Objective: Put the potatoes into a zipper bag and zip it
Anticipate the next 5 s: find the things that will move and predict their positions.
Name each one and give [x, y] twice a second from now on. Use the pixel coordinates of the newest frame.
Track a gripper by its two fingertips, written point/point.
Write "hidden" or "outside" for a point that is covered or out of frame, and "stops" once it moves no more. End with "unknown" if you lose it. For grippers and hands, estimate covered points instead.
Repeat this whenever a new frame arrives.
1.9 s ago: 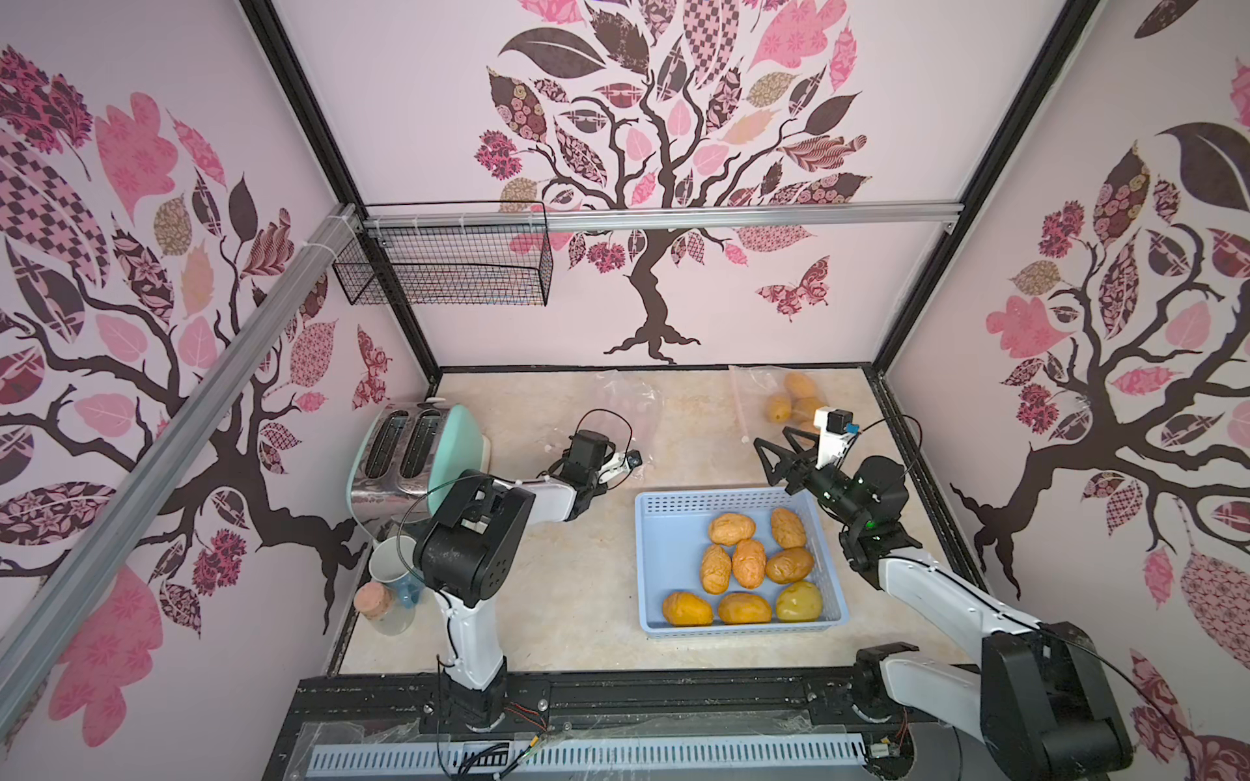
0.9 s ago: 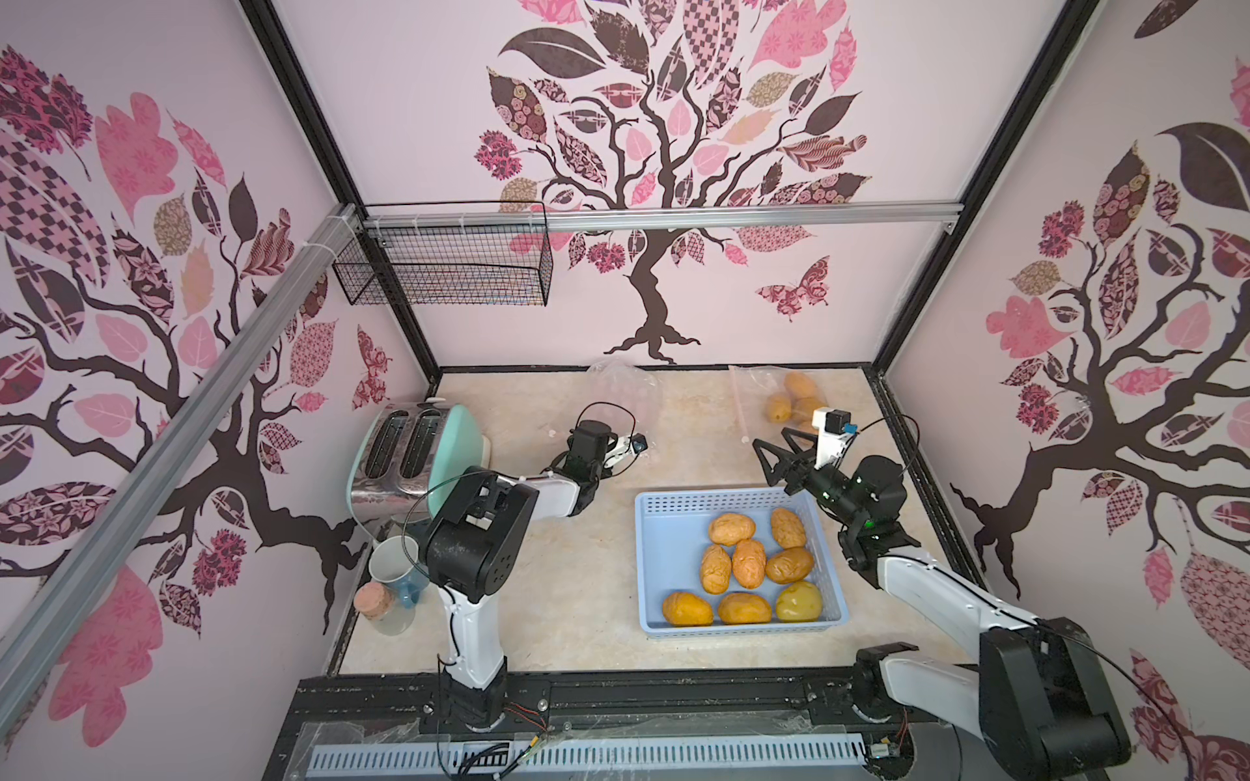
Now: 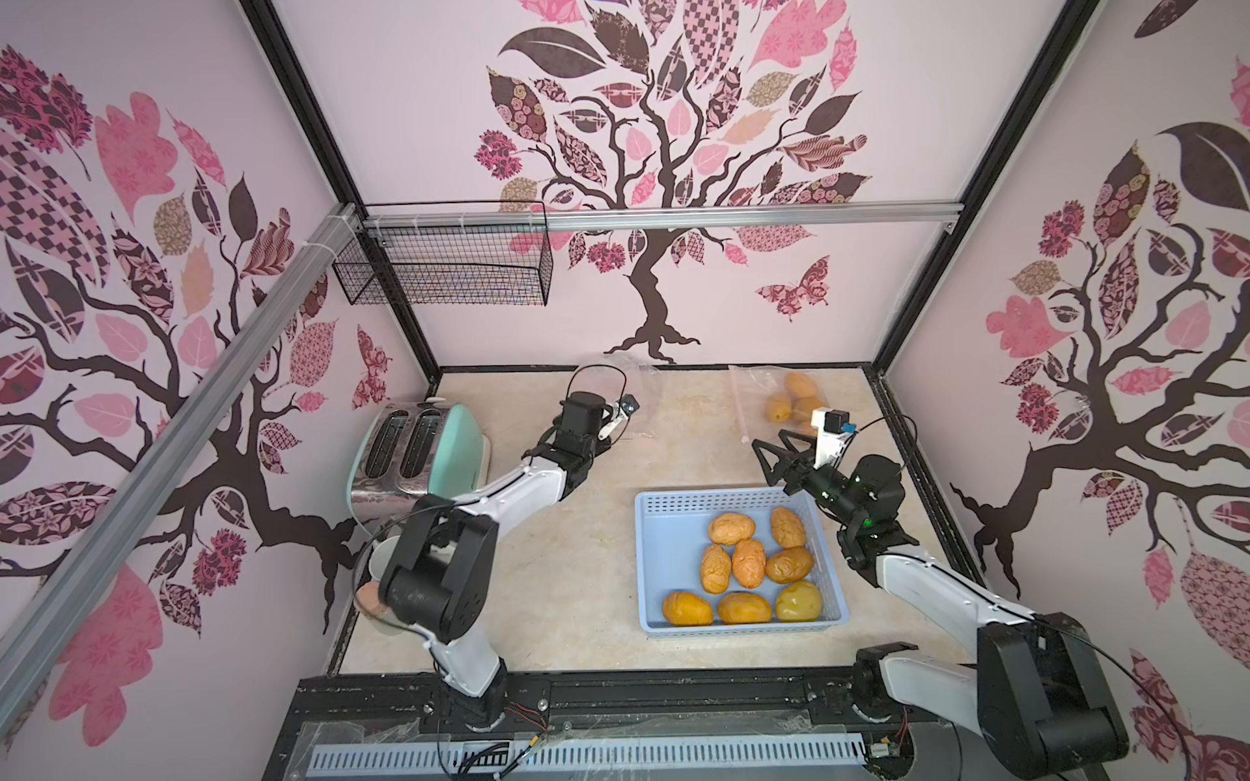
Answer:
clear zipper bag: [613, 402] [609, 407] [602, 410] [602, 410] [602, 408] [602, 406] [602, 401] [601, 395] [600, 390] [580, 403] [548, 509]
robot's left gripper: [586, 415]/[586, 415] [542, 438]/[557, 447] [560, 461]/[570, 486] [569, 440]/[577, 461] [576, 426]/[583, 446] [579, 424]/[586, 443] [581, 408]/[587, 423] [580, 419]/[584, 427] [567, 398]/[567, 398] [534, 415]/[535, 415] [572, 517]/[573, 517]
robot's right gripper: [754, 442]/[780, 433] [744, 446]/[761, 440] [745, 453]/[762, 447] [744, 456]/[761, 449] [744, 456]/[761, 449] [744, 456]/[761, 449] [744, 456]/[760, 450] [743, 457]/[759, 451] [742, 457]/[758, 451] [685, 484]/[701, 470] [610, 522]/[632, 501]

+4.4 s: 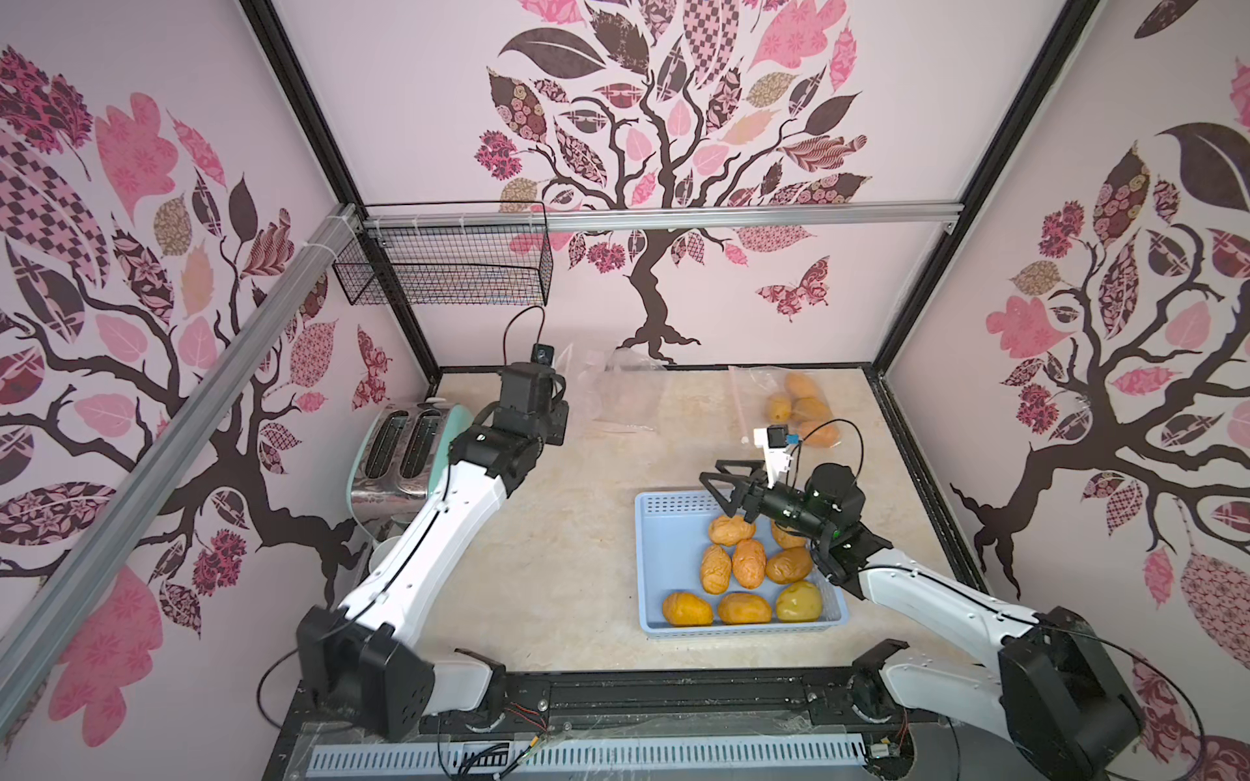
clear zipper bag: [586, 387] [543, 510] [573, 505] [580, 503] [576, 511] [567, 521] [552, 521] [523, 517] [543, 522] [562, 527] [570, 530]
robot's left gripper: [539, 403]/[540, 403] [568, 514]/[569, 514] [586, 514]/[587, 514] [591, 513]/[592, 512] [581, 514]/[592, 512] [577, 529]/[588, 526] [577, 529]/[578, 529] [541, 519]/[542, 519] [521, 516]/[522, 515] [583, 525]/[584, 525] [594, 532]/[594, 532]
robot's right gripper: [701, 476]/[716, 465] [613, 526]/[633, 503] [589, 519]/[615, 503] [581, 500]/[604, 488] [593, 509]/[594, 508] [586, 519]/[587, 519] [581, 515]/[581, 515] [592, 523]/[623, 503] [629, 526]/[659, 499] [659, 546]/[689, 525] [701, 556]/[736, 542]

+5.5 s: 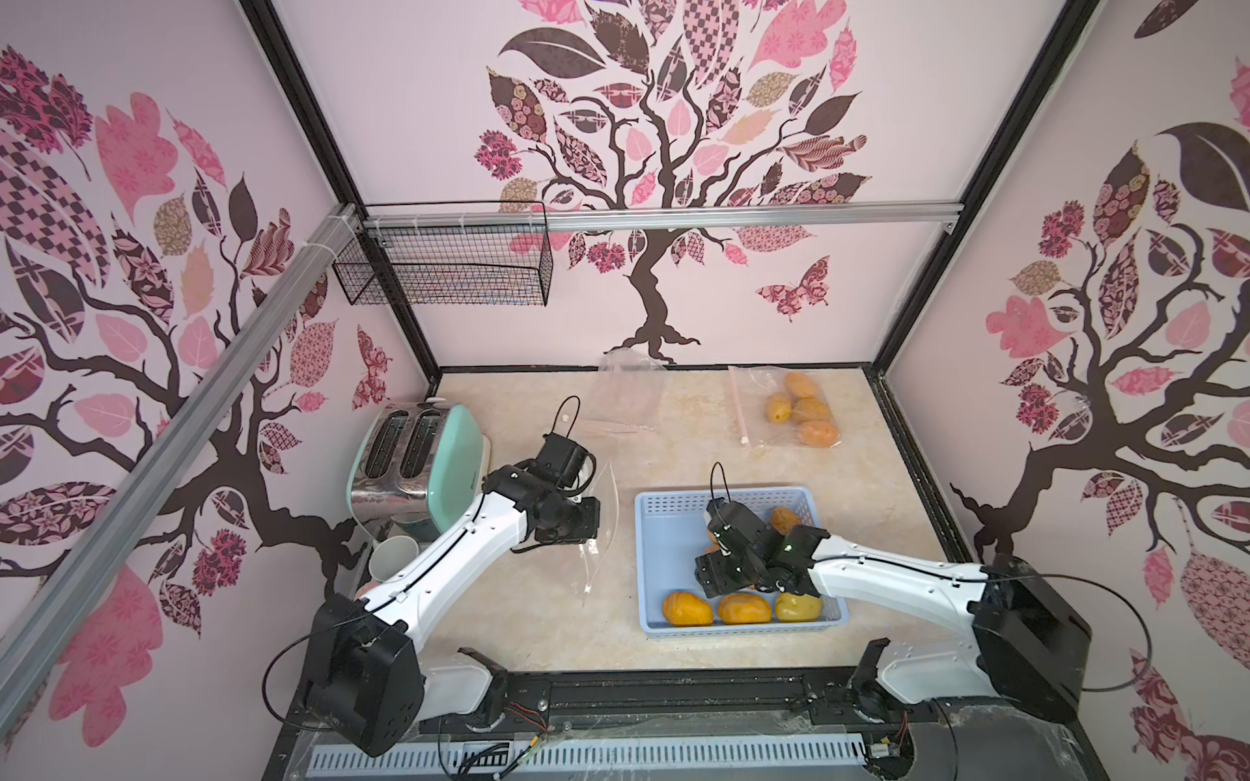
clear zipper bag: [566, 531] [564, 531] [568, 536] [586, 543] [592, 541] [595, 540] [596, 542] [595, 545] [589, 543] [576, 540] [566, 538]
oblong tan potato: [715, 568] [715, 568] [692, 549] [658, 520] [638, 508] [631, 508] [634, 516] [632, 518] [616, 525] [577, 539] [547, 551]
robot's left gripper: [589, 531]/[590, 531] [582, 530]/[583, 529] [583, 535]/[584, 535] [610, 539]/[611, 539] [621, 536]/[621, 536] [623, 535]/[624, 535] [622, 535]/[623, 535] [620, 536]/[621, 536] [617, 539]/[618, 539] [612, 544]/[613, 543] [544, 517]/[545, 517]
robot's right gripper: [697, 575]/[733, 563] [687, 568]/[718, 558] [679, 557]/[702, 548] [645, 517]/[659, 509] [616, 499]/[626, 496] [619, 503]/[634, 499] [623, 519]/[643, 511] [632, 513]/[657, 494] [639, 518]/[665, 506] [629, 536]/[643, 530] [616, 518]/[643, 502]

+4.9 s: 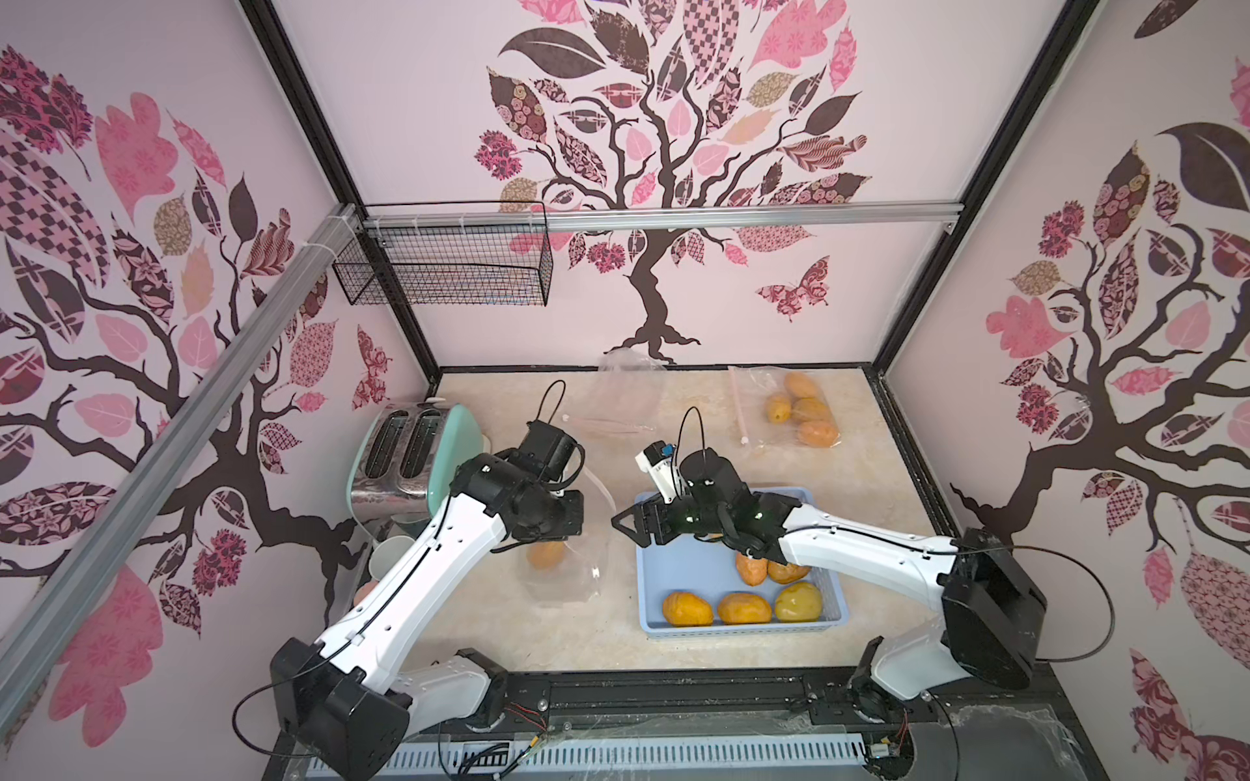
clear zipper bag: [566, 537] [564, 543] [564, 548] [564, 549] [564, 549] [564, 549] [566, 549] [576, 552] [584, 550] [590, 549] [594, 543]
oblong tan potato: [547, 551] hidden hidden hidden hidden hidden hidden hidden hidden [576, 547] [579, 549]
yellow-orange potato: [685, 607] [685, 607] [685, 607] [685, 607] [685, 607] [695, 606] [682, 576] [658, 546] [638, 524] [623, 508] [626, 519]
robot's left gripper: [569, 527]/[570, 527] [549, 521]/[550, 521] [583, 546]/[584, 545] [584, 545]/[585, 545] [584, 546]/[585, 546] [584, 546]/[585, 546] [585, 546]/[586, 546] [602, 551]/[603, 551] [610, 544]/[610, 544] stops
robot's right gripper: [612, 522]/[637, 509] [654, 518]/[686, 497] [682, 585]/[714, 566] [681, 596]/[712, 576] [677, 612]/[705, 590] [677, 612]/[701, 595] [669, 583]/[689, 569] [641, 543]/[655, 534] [613, 505]/[625, 503] [611, 501]/[624, 498] [613, 512]/[630, 509]

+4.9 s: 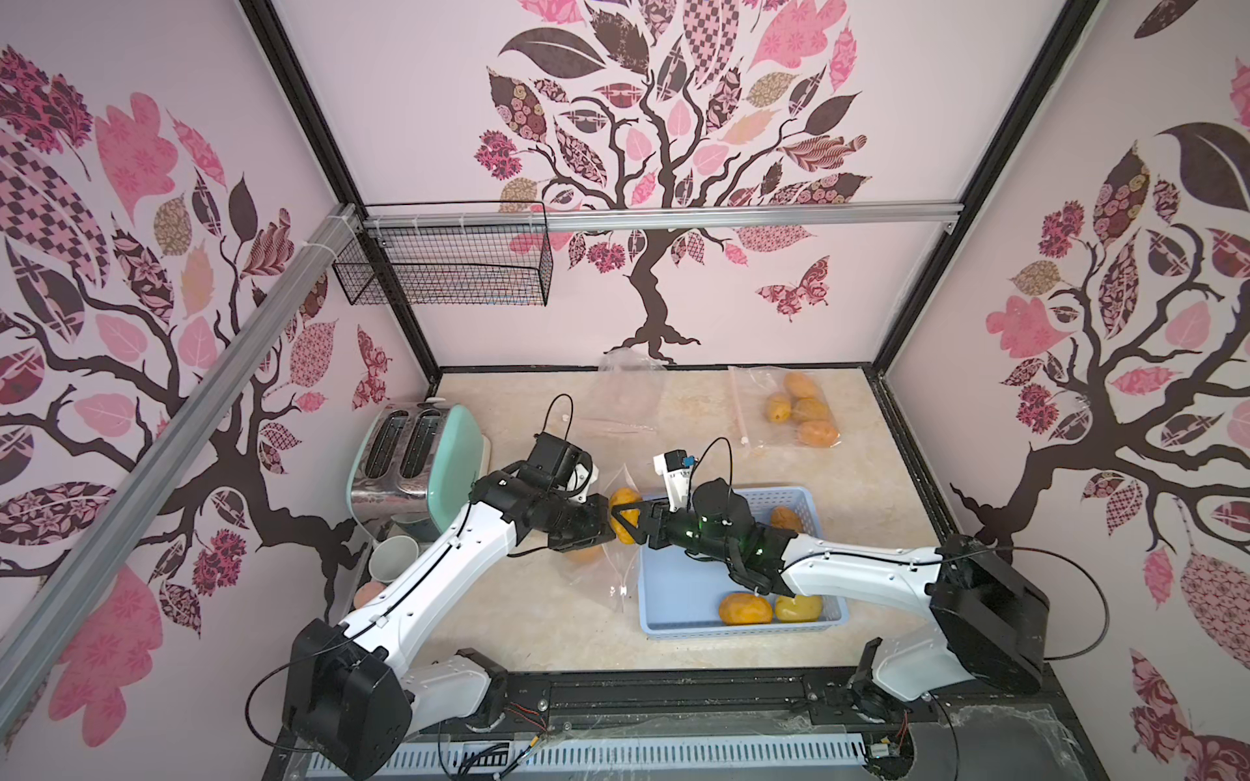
yellow-orange potato: [625, 515] [627, 529] [598, 551] stops
plump light orange potato: hidden hidden hidden hidden [730, 527] [710, 537] [691, 549] [688, 549] [677, 549] [676, 552] [688, 550]
robot's right gripper: [612, 512]/[627, 509] [617, 522]/[644, 515] [629, 521]/[657, 505] [691, 512]/[730, 498] [707, 521]/[752, 508] [682, 536]/[719, 525] [679, 530]/[717, 519] [684, 538]/[719, 542] [656, 535]/[685, 537] [656, 546]/[692, 536] [664, 551]/[697, 542]

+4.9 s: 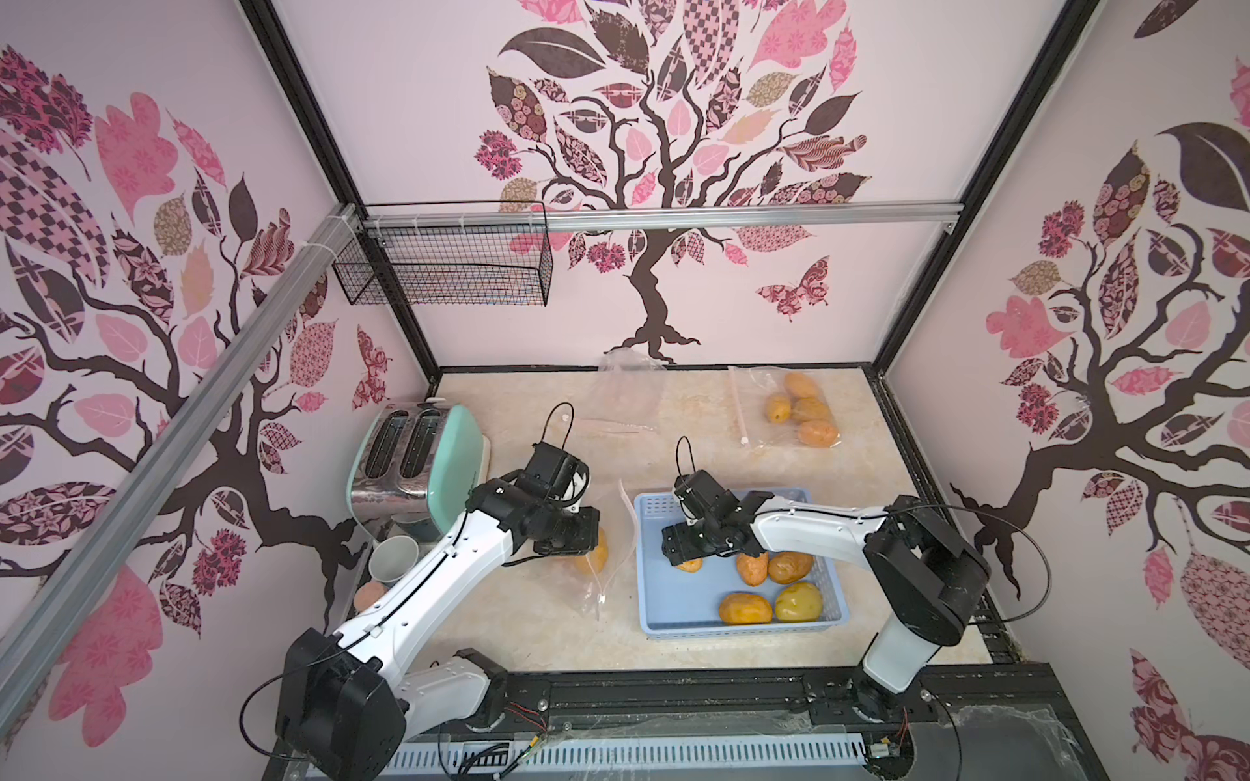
clear zipper bag: [586, 553] [586, 553] [586, 553] [587, 553] [589, 551] [590, 551] [590, 551] [590, 549] [596, 524] [594, 527] [589, 537]
oblong tan potato: [572, 553] [572, 553] [572, 553] [572, 553] [572, 553] [572, 554] [572, 555] [574, 551] [598, 515] [596, 514] [588, 524]
plump light orange potato: [687, 551] [689, 545] [660, 532] [630, 535] [616, 535] [615, 537] [615, 544] [612, 549] [599, 549] stops
robot's left gripper: [595, 542]/[596, 542] [595, 542]/[596, 542] [596, 543]/[597, 543] [596, 542]/[597, 542] [593, 537]/[594, 537] [597, 537]/[597, 537] [597, 536]/[597, 536] [596, 536]/[597, 536] [571, 514]/[572, 514] [571, 525]/[572, 525] [575, 531]/[576, 531]
robot's right gripper: [663, 551]/[699, 541] [665, 542]/[690, 535] [638, 530]/[658, 526] [609, 533]/[626, 531] [596, 528]/[618, 528] [601, 526]/[632, 522] [631, 521]/[662, 509] [638, 545]/[642, 543] [615, 521]/[615, 521] [619, 535]/[642, 514] [704, 527]/[740, 518]

